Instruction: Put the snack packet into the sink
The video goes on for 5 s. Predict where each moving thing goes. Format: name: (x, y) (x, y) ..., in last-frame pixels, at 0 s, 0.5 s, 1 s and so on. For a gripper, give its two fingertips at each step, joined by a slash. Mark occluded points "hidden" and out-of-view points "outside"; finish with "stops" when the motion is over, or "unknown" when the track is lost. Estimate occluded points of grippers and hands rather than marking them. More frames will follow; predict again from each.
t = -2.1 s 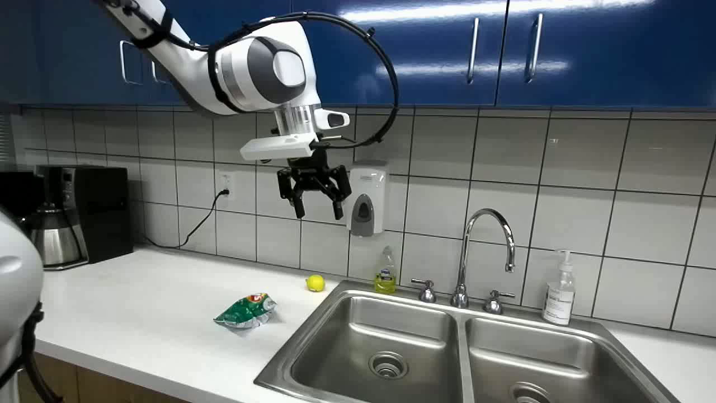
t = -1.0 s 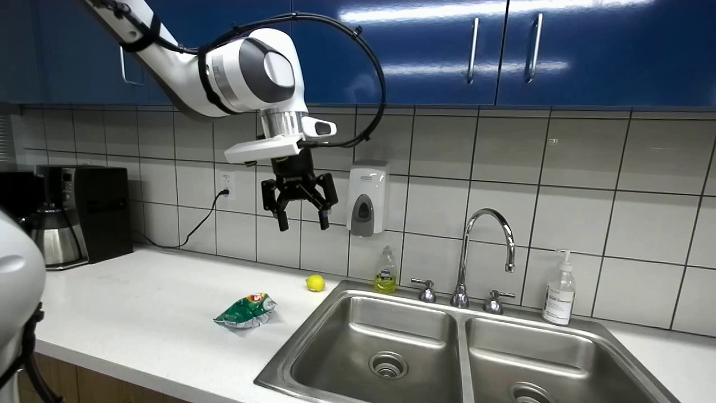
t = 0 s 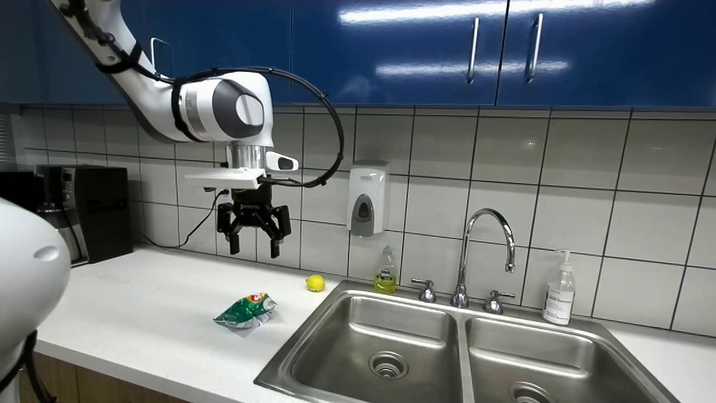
green snack packet: (246, 311) (246, 311) (246, 311) (246, 311) (246, 311) (246, 311) (248, 313) (250, 314) (252, 313) (255, 310) (263, 300)
gripper: (275, 257)/(237, 254) (261, 273)/(224, 271) (257, 282)/(222, 281) (256, 288)/(225, 286) (261, 294)/(233, 291) (267, 302)/(240, 300) (268, 305)/(242, 303) (263, 310)/(249, 308) (259, 307)/(256, 307) (259, 305)/(258, 305) (265, 295)/(264, 295)

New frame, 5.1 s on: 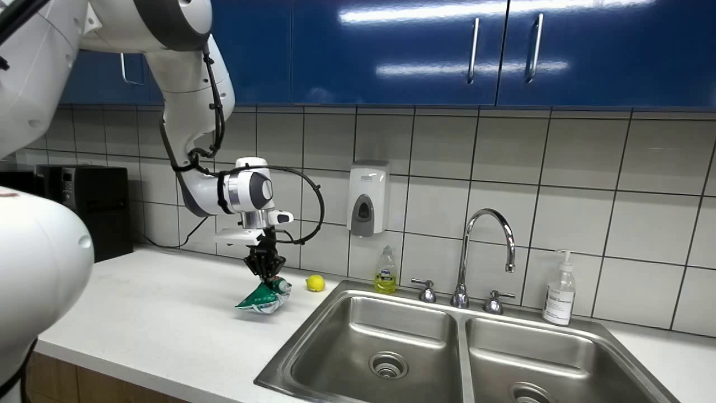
green snack packet: (265, 297) (292, 292) (320, 288) (343, 311) (366, 338) (389, 364) (390, 379) (390, 384) (391, 387) stops
gripper: (268, 290)/(268, 290) (285, 276)/(285, 276) (320, 280)/(320, 280) (361, 289)/(360, 289) (387, 323)/(387, 323) (392, 356)/(391, 356) (392, 373)/(391, 372) (391, 379)/(391, 378) (393, 382)/(390, 381) (405, 376)/(388, 367) (411, 354)/(386, 343)

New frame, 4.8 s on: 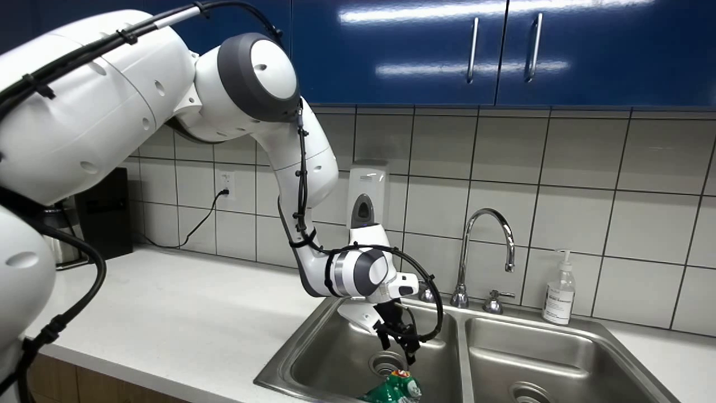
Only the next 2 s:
gripper: (412, 363)/(387, 351) (398, 343)/(371, 332) (385, 334)/(354, 324) (370, 325)/(336, 317) (347, 318)/(310, 312)

